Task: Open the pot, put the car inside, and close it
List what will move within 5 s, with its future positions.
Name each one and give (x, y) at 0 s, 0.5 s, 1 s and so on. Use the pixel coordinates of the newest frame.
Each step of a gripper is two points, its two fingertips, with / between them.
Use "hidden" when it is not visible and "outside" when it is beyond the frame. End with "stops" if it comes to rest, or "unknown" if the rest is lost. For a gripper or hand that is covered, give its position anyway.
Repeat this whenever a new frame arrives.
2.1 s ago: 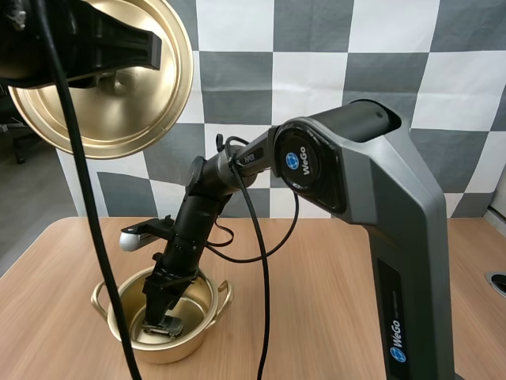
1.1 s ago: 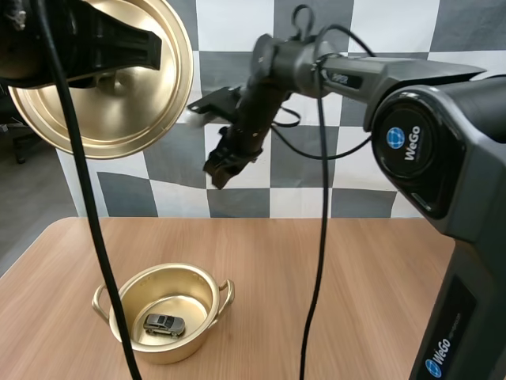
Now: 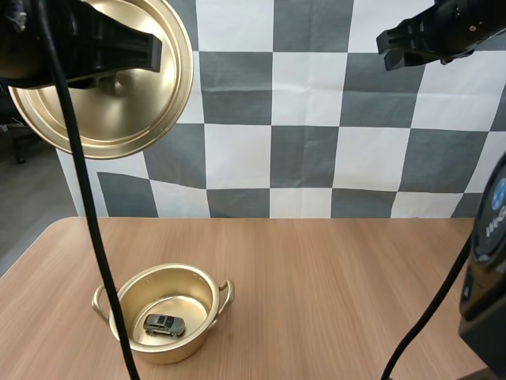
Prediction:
gold pot lid with black knob: (100, 70) (123, 141) (138, 208) (145, 247) (151, 273) (163, 284) (160, 291) (160, 296) (161, 298) (162, 302) (163, 307)
robot's left gripper: (81, 59)/(110, 64) (108, 134)/(133, 137) (125, 201)/(147, 203) (133, 239)/(153, 240) (142, 262)/(160, 263) (154, 271)/(171, 271) (152, 277)/(169, 277) (152, 282)/(169, 283) (154, 285)/(170, 285) (155, 294)/(172, 295) (151, 295)/(176, 299)
robot's right gripper: (385, 61)/(416, 56) (393, 40)/(430, 31) (396, 37)/(435, 28) (396, 37)/(435, 28) (398, 21)/(440, 9) (399, 22)/(441, 10) (400, 23)/(442, 10) (400, 23)/(442, 10) (401, 23)/(441, 11) (400, 22)/(441, 10) (402, 21)/(437, 11)

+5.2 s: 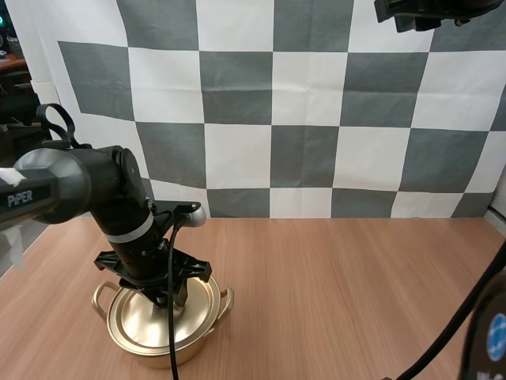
robot's left gripper: (155, 295)/(182, 300) (139, 289)/(176, 295) (137, 275)/(176, 282) (136, 249)/(175, 262) (141, 215)/(164, 223) (125, 98)/(125, 98) (72, 95)/(72, 95) (73, 156)/(73, 156) (102, 199)/(102, 199) (127, 215)/(128, 215) (129, 215)/(129, 215)
robot's right gripper: (403, 21)/(437, 11) (402, 20)/(436, 11) (403, 19)/(434, 10) (403, 19)/(434, 10) (402, 19)/(433, 10) (402, 16)/(433, 7) outside outside (477, 128)/(477, 128) (479, 112)/(479, 112) (430, 164)/(430, 164)

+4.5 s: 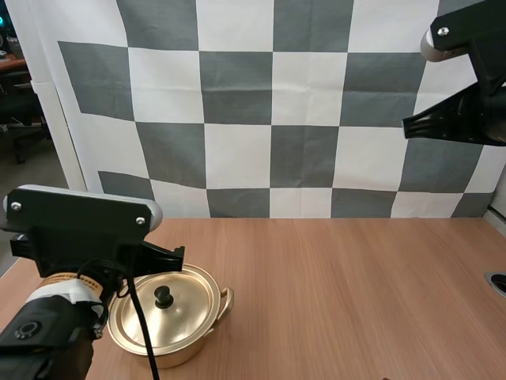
robot's left gripper: (127, 215)/(128, 215) (129, 215)/(129, 215) (138, 240)/(138, 240) (143, 261)/(143, 261) (148, 270)/(148, 270) stops
robot's right gripper: (479, 112)/(479, 112) (430, 164)/(430, 164) (370, 171)/(370, 171) (353, 194)/(353, 194) (359, 197)/(359, 197) (372, 218)/(372, 218) (364, 241)/(364, 241) (375, 260)/(375, 260) stops

